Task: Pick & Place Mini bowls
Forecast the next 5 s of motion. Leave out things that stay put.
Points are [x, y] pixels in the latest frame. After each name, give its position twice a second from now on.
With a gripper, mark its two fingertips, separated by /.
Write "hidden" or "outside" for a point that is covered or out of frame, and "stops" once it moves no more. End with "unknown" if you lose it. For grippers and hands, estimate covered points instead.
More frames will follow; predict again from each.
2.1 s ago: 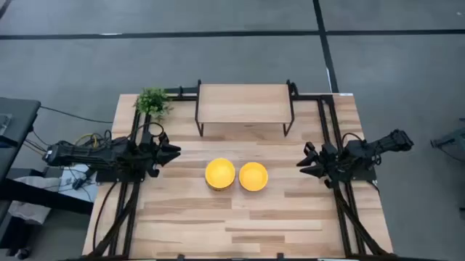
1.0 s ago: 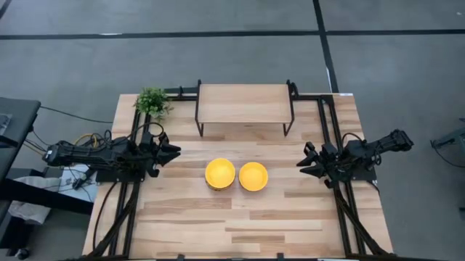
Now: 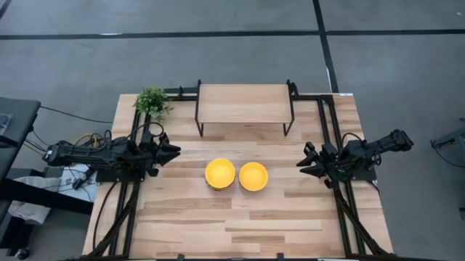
robot's left gripper: [182, 150]/[181, 154] [182, 145]/[181, 149] [178, 136]/[177, 139] [183, 140]/[182, 144] [196, 144]/[196, 149] [198, 147]/[198, 153] [199, 145]/[200, 150] [199, 145]/[200, 150] [199, 144]/[200, 149] [205, 152]/[204, 157] [204, 155]/[204, 160]
robot's right gripper: [299, 171]/[297, 166] [298, 167]/[296, 162] [304, 142]/[302, 139] [295, 138]/[295, 134] [270, 147]/[272, 142] [262, 159]/[264, 154] [262, 159]/[264, 154] [262, 160]/[264, 155] [265, 176]/[266, 171] [261, 174]/[262, 169] [261, 167]/[262, 162]

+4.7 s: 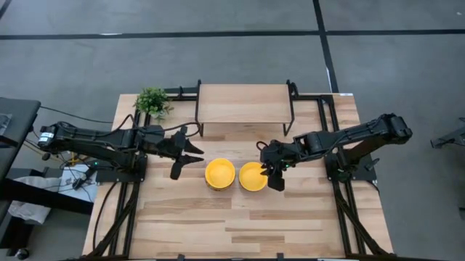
yellow mini bowl: [254, 177] [254, 177] [253, 177] [253, 177] [253, 178] [254, 179] [255, 178] [258, 171] [260, 163] [263, 153] [266, 132]
robot's right gripper: [261, 174]/[261, 169] [262, 162]/[263, 157] [260, 169]/[261, 164] [260, 168]/[261, 164] [260, 166]/[260, 165] [261, 167]/[261, 167] [257, 166]/[257, 166] [260, 164]/[260, 164] [263, 146]/[263, 146] [263, 136]/[263, 136] [273, 101]/[273, 101]

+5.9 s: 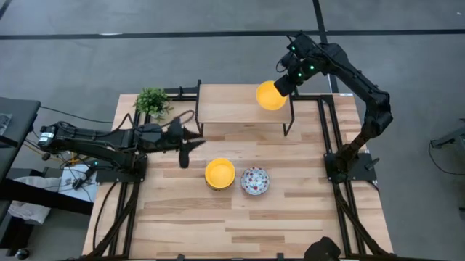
robot's right gripper: [281, 86]/[281, 86] [281, 86]/[281, 86] [277, 90]/[277, 90] [279, 91]/[279, 91] [278, 92]/[280, 91] [278, 92]/[281, 90] [279, 68]/[283, 65] [283, 83]/[284, 77] [267, 138]/[265, 131] [274, 136]/[272, 129] [275, 140]/[276, 134]

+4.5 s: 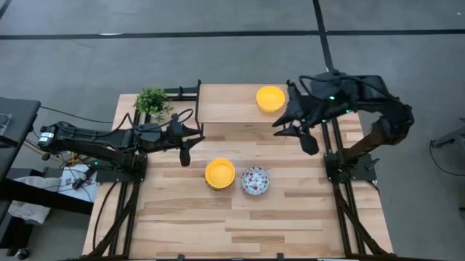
robot's left gripper: [204, 133]/[205, 138] [206, 139]/[206, 145] [206, 139]/[206, 145] [206, 139]/[206, 145] [206, 150]/[206, 155] [201, 159]/[201, 163] [206, 164]/[205, 169] [215, 156]/[215, 161] [220, 157]/[220, 162] stops
robot's right gripper: [274, 136]/[272, 129] [275, 140]/[276, 134] [273, 138]/[276, 134] [282, 129]/[285, 126] [278, 156]/[279, 151] stops

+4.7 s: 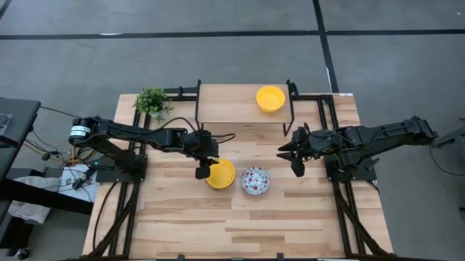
yellow mini bowl: [220, 173] [219, 175] [219, 175] [217, 172] [216, 169] [219, 164] [219, 157] [217, 155] [215, 155] [213, 155] [211, 158]
robot's left gripper: [219, 158]/[218, 163] [219, 161]/[219, 161] [219, 161]/[219, 161] [218, 158]/[218, 158] [215, 152]/[215, 152] [215, 150]/[215, 150] [213, 144]/[213, 144] [209, 140]/[209, 140] [209, 141]/[209, 141] stops
robot's right gripper: [277, 155]/[278, 150] [277, 155]/[278, 150] [277, 155]/[278, 150] [277, 155]/[278, 150] [276, 155]/[277, 150] [274, 154]/[275, 149] [262, 152]/[263, 148] [250, 142]/[253, 137] [229, 140]/[232, 136] [225, 146]/[228, 140] [223, 151]/[225, 143]

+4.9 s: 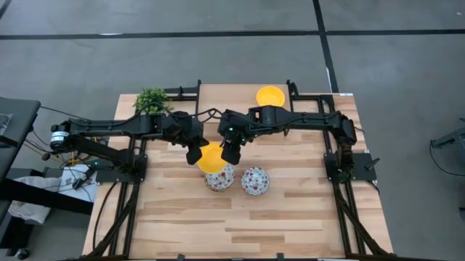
yellow mini bowl: [211, 157] [210, 161] [211, 161] [212, 160] [216, 159] [224, 160] [233, 161] [245, 150] [260, 131] [270, 109] [276, 92]
robot's left gripper: [208, 143]/[208, 144] [209, 146]/[209, 147] [209, 146]/[209, 146] [209, 146]/[209, 146] [210, 146]/[210, 146] [208, 145]/[208, 151] [199, 140]/[199, 146] [197, 145]/[196, 150] [209, 125]/[210, 130] [222, 132]/[223, 137] [223, 131]/[224, 136]
robot's right gripper: [223, 149]/[226, 141] [222, 151]/[224, 144] [221, 152]/[223, 146] [222, 154]/[223, 149] [222, 150]/[223, 150] [225, 155]/[225, 155] [232, 151]/[232, 151] [244, 138]/[244, 138] [262, 117]/[262, 117] [275, 95]/[275, 95] [284, 83]/[284, 83]

